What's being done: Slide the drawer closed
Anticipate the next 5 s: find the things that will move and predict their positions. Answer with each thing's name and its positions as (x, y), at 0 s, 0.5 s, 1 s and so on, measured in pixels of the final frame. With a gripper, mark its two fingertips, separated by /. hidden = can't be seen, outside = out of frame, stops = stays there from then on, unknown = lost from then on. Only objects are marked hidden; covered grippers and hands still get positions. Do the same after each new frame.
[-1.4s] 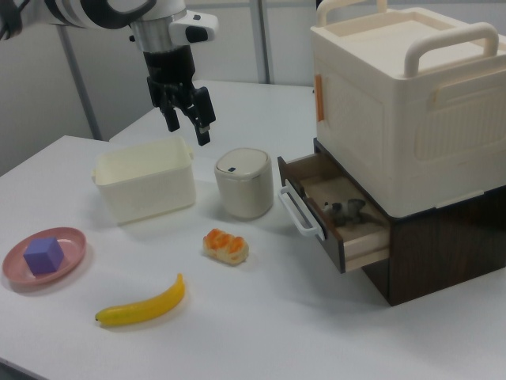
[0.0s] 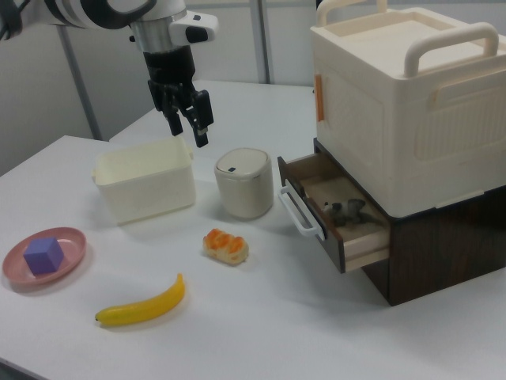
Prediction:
dark wooden drawer with white handle: (337, 208) (337, 208) (337, 208) (337, 208) (337, 208) (338, 208) (345, 206) (351, 204) (360, 201) (373, 198) (380, 196)
gripper: (202, 144)/(178, 134) (207, 166)/(204, 166) (244, 187)/(244, 187) (264, 211)/(263, 211) (271, 240)/(271, 240) (287, 243)/(287, 243) (301, 237)/(301, 237) (307, 243)/(307, 243) (322, 243)/(322, 243) (337, 231)/(337, 231) (340, 228)/(340, 227)

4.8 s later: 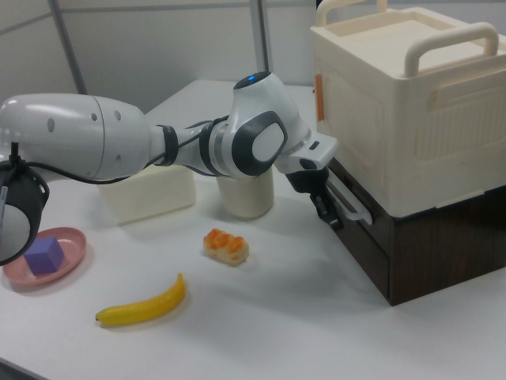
gripper: (341, 228)/(340, 227) (341, 227)/(341, 227) (316, 204)/(316, 204) (244, 182)/(243, 182) (187, 155)/(187, 155) (184, 148)/(183, 148) (207, 152)/(207, 152) (208, 154)/(195, 138) (201, 149)/(173, 131) (197, 144)/(169, 127) (193, 143)/(164, 126)

